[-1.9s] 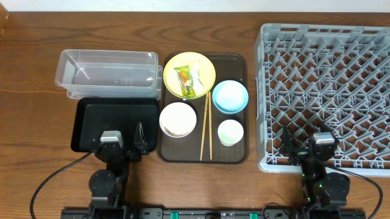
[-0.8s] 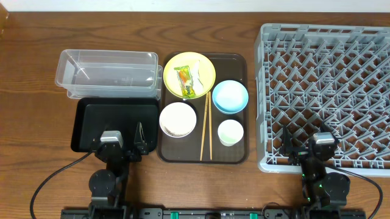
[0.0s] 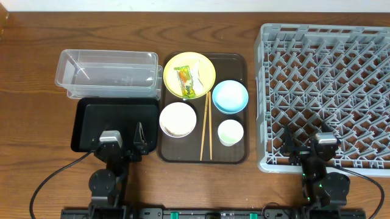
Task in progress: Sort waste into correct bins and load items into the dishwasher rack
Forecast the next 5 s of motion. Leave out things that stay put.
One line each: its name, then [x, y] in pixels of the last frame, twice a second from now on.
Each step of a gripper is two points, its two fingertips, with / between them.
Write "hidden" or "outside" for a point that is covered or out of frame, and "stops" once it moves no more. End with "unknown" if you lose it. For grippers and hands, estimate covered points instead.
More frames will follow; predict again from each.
green snack wrapper: [185, 82] [185, 82] [185, 82] [185, 82] [185, 82] [185, 82] [185, 82] [186, 83] [185, 81] [140, 72] [129, 73]
robot's left gripper: [109, 126]/[140, 126] [110, 126]/[141, 124] [120, 112]/[150, 110] [132, 83]/[161, 83] [173, 54]/[199, 60] [190, 70]/[211, 76] [191, 74]/[210, 79] [195, 79]/[206, 82] [199, 76]/[200, 76] [156, 56]/[157, 56] [132, 65]/[137, 64]
robot's right gripper: [287, 125]/[321, 124] [293, 115]/[327, 116] [289, 108]/[322, 109] stops

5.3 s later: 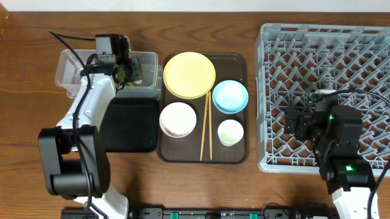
pale pink bowl: [178, 120] [178, 120] [178, 120] [178, 119] [178, 118] [179, 118] [180, 117] [179, 118] [169, 115] [143, 117] [136, 117]
rice: [177, 125] [177, 125] [177, 125] [177, 125] [177, 124] [178, 123] [179, 123] [178, 123] [169, 121] [140, 123] [128, 131]
robot's left gripper: [129, 66]/[140, 65] [146, 78]/[158, 78] [190, 108]/[200, 111] [198, 123]/[203, 125] [199, 123]/[201, 124] [199, 120]/[202, 121] [201, 122]/[204, 123] [200, 124]/[201, 124] [193, 115]/[193, 115] [160, 110]/[161, 110] [140, 109]/[141, 109]

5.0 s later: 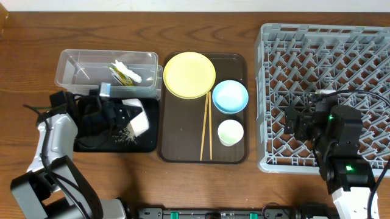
pale pink bowl: [136, 117] [134, 115] [128, 110] [127, 110] [136, 112] [151, 114] [166, 115] [180, 114] stops
pale green cup: [230, 133] [230, 133] [230, 133] [230, 133] [230, 133] [230, 133] [230, 133] [230, 133] [230, 133] [229, 134] [222, 126]
robot's left gripper: [140, 109]/[141, 109] [136, 103]/[136, 103] [125, 99]/[125, 99] [125, 99]/[125, 98] [123, 96]/[123, 95] [149, 100]/[149, 100] [192, 115]/[192, 115] [197, 114]/[198, 114] [196, 108]/[204, 111] [218, 119]/[226, 124] [223, 130]/[224, 131]

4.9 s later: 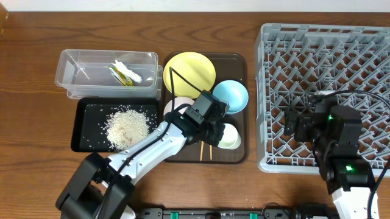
pale green cup: [227, 136] [209, 96] [212, 87] [218, 91] [222, 94] [224, 94] [226, 91] [259, 92] [304, 105] [324, 127] [319, 131]
robot's left gripper: [224, 132]/[225, 132] [203, 95]/[203, 95] [209, 89]/[209, 89] [214, 98]/[214, 97] [218, 101]/[219, 101] [218, 101]/[218, 101] [206, 96]/[209, 94] [175, 97]/[181, 95] [153, 97]/[161, 96] stops
robot's right gripper: [286, 111]/[318, 112] [278, 99]/[310, 95] [235, 110]/[248, 91] [224, 109]/[231, 84] [223, 108]/[228, 88] [224, 105]/[227, 90] [227, 100]/[233, 89] [252, 93]/[263, 88] [306, 113]/[323, 117] [319, 125]/[338, 131] [313, 126]/[330, 131]

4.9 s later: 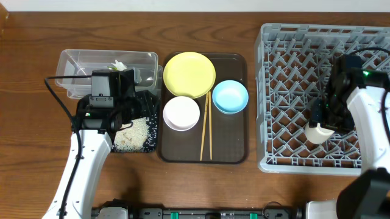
pale green cup: [320, 131] [315, 134] [313, 136] [313, 136] hidden hidden hidden [313, 136] stops
light blue bowl: [230, 97] [230, 97] [230, 97] [230, 97] [229, 100] [228, 106] [253, 68] [285, 18] hidden hidden hidden
robot's left gripper: [151, 99]/[159, 98] [148, 102]/[162, 100] [125, 122]/[141, 117] [113, 127]/[130, 118] stops
robot's right gripper: [313, 126]/[331, 131] [307, 121]/[329, 127] [278, 70]/[295, 68] [232, 83]/[244, 74] [234, 92]/[240, 88] [240, 98]/[240, 98] [252, 69]/[252, 69] [313, 8]/[313, 8] [316, 28]/[316, 28] [304, 38]/[304, 38] [286, 65]/[295, 62]

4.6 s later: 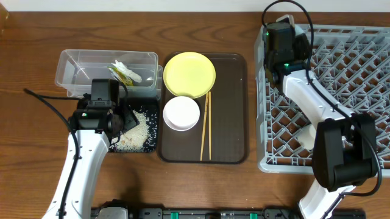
pale pink bowl: [182, 114] [182, 114] [182, 114] [183, 115] [199, 114] [251, 83] [304, 52] [344, 30] [339, 44] [330, 42] [337, 36]
robot's left gripper: [112, 127]/[131, 117] [112, 127]/[131, 117] [106, 133]/[128, 120] [100, 136]/[122, 121] stops
robot's right gripper: [303, 42]/[303, 42] [279, 69]/[294, 65] [221, 81]/[235, 73] [195, 113]/[207, 107] [204, 111]/[204, 111] [261, 52]/[261, 52] [331, 17]/[331, 17] [355, 28]/[355, 28] [349, 40]/[349, 40] [338, 41]/[338, 41] [349, 32]/[349, 32]

